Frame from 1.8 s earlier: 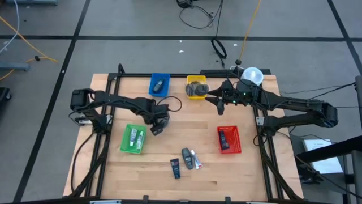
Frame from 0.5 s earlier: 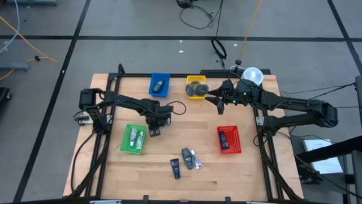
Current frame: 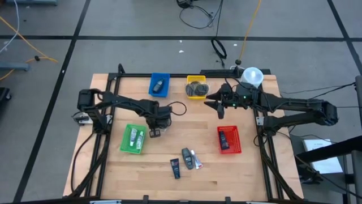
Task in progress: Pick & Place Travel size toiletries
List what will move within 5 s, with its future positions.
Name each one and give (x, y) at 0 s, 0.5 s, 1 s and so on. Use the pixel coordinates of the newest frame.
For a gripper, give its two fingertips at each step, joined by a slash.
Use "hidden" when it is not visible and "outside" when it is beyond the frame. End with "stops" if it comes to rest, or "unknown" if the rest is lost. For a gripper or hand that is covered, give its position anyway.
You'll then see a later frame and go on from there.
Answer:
dark round item in clear wrap: (163, 124) (173, 117) (176, 115) (176, 114) (175, 114) (176, 112) (179, 107) (188, 93) (197, 85) (200, 85) (200, 87)
robot's left gripper: (156, 127)/(156, 127) (168, 124)/(168, 124) (173, 123)/(173, 123) (171, 122)/(171, 122) (171, 122)/(171, 122) (171, 120)/(171, 120) (171, 119)/(172, 123) (169, 119)/(173, 126) (169, 118)/(173, 126) (170, 121)/(173, 129) (171, 132)/(172, 142)
robot's right gripper: (204, 102)/(205, 97) (203, 112)/(204, 108) (194, 112)/(196, 108) (185, 111)/(187, 109) (177, 114)/(179, 112) (177, 115)/(177, 115) (179, 112)/(179, 112) (189, 92)/(189, 91) (198, 88)/(199, 88) (200, 85)/(202, 85) (198, 85)/(202, 85)

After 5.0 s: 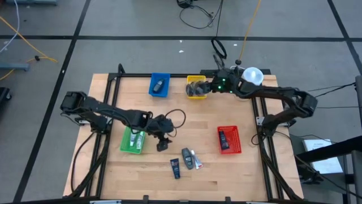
dark blue tube: (175, 168) (175, 168) (175, 168) (175, 168) (175, 168) hidden hidden (175, 169) (178, 164) (185, 151) (193, 138)
robot's left gripper: (171, 132)/(172, 142) (170, 144)/(169, 154) (175, 157)/(171, 166) (183, 157)/(179, 164) (184, 168)/(177, 176) (181, 171)/(173, 177) (179, 165)/(172, 171) (174, 170)/(170, 173) (173, 169)/(171, 172) (180, 147)/(180, 150) (192, 133)/(193, 136)
robot's right gripper: (198, 85)/(202, 85) (202, 95)/(204, 94) (200, 118)/(202, 116) (201, 125)/(202, 123) (202, 128)/(203, 125) (202, 128)/(203, 125) (202, 128)/(203, 125) (202, 128)/(203, 125) (202, 128)/(203, 126) (209, 145)/(210, 141) (208, 145)/(209, 143)

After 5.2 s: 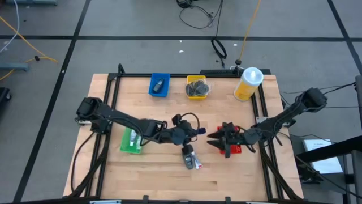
dark blue tube: (196, 133) (201, 132) (205, 126) (205, 126) (214, 131) (222, 135) (227, 138) (227, 140) stops
robot's left gripper: (196, 131)/(197, 134) (201, 131)/(203, 134) (205, 128)/(206, 131) (206, 127)/(207, 131) (201, 127)/(203, 137) (198, 132)/(199, 143) (195, 133)/(195, 145) (195, 133)/(195, 145) (194, 139)/(193, 151) (188, 151)/(183, 162) (187, 142)/(180, 152)
robot's right gripper: (207, 142)/(207, 137) (203, 135)/(204, 127) (203, 127)/(203, 122) (203, 126)/(203, 125) (205, 127)/(205, 126) (219, 132)/(219, 131) (226, 139)/(227, 138) (227, 140)/(228, 139) (227, 143)/(230, 141) (222, 138)/(222, 136) (225, 132)/(222, 130)

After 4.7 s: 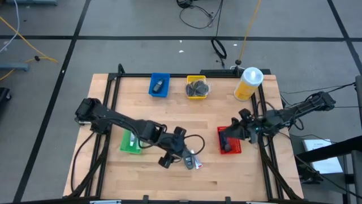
small gray bottle: (187, 158) (187, 158) (187, 158) (187, 158) (186, 159) (184, 162) (176, 149) (171, 139) hidden hidden hidden
robot's left gripper: (186, 148)/(180, 159) (188, 139)/(180, 148) (189, 151)/(180, 158) (192, 155)/(183, 161) (190, 154)/(182, 160) (184, 160)/(178, 166) (177, 148)/(174, 155) (162, 124)/(164, 131) (153, 93)/(159, 96) (155, 88)/(162, 89) (157, 87)/(164, 89)
robot's right gripper: (225, 135)/(222, 132) (224, 131)/(222, 128) (221, 132)/(219, 129) (220, 132)/(219, 129) (220, 132)/(218, 129) (220, 132)/(218, 130) (220, 133)/(218, 130) (217, 133)/(216, 131) (210, 136)/(209, 133) (201, 139)/(200, 135) (197, 144)/(198, 140)

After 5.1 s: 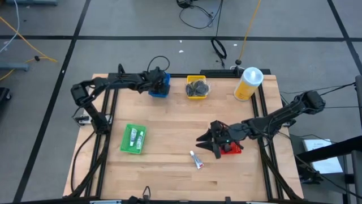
white toothpaste tube: (196, 160) (196, 160) (196, 160) (196, 160) (197, 159) (192, 152) (189, 139) (185, 136) (184, 134) (184, 133) (181, 133)
robot's left gripper: (156, 86)/(164, 88) (156, 84)/(164, 85) (158, 103)/(164, 107) (152, 123)/(158, 128) (152, 129)/(157, 135) (155, 133)/(159, 141) (175, 132)/(177, 141) (186, 130)/(187, 140) (187, 131)/(188, 138) (187, 133)/(187, 134) (186, 134)/(186, 135)
robot's right gripper: (196, 145)/(196, 140) (190, 149)/(191, 144) (195, 154)/(196, 149) (192, 158)/(195, 154) (194, 157)/(194, 156) (189, 150)/(189, 150) (185, 136)/(185, 136) (182, 133)/(182, 133) (182, 131)/(182, 131) (182, 131)/(182, 130) (182, 135)/(182, 130)

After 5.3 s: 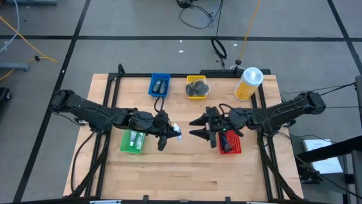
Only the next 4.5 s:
white toothpaste tube: (178, 132) (152, 132) (139, 134) (136, 139) stops
robot's left gripper: (181, 134)/(181, 134) (155, 134)/(156, 135) (135, 138)/(136, 138) (130, 140)/(132, 142) (134, 133)/(138, 137) (136, 115)/(136, 115) (131, 108)/(131, 108) (133, 108)/(133, 109) (136, 113)/(136, 113) (141, 116)/(141, 116)
robot's right gripper: (189, 132)/(189, 125) (195, 132)/(195, 124) (194, 132)/(194, 125) (194, 132)/(194, 125) (193, 129)/(194, 122) (195, 119)/(196, 115) (214, 108)/(214, 108) (231, 110)/(231, 110) (234, 110)/(234, 110) (230, 112)/(230, 112)

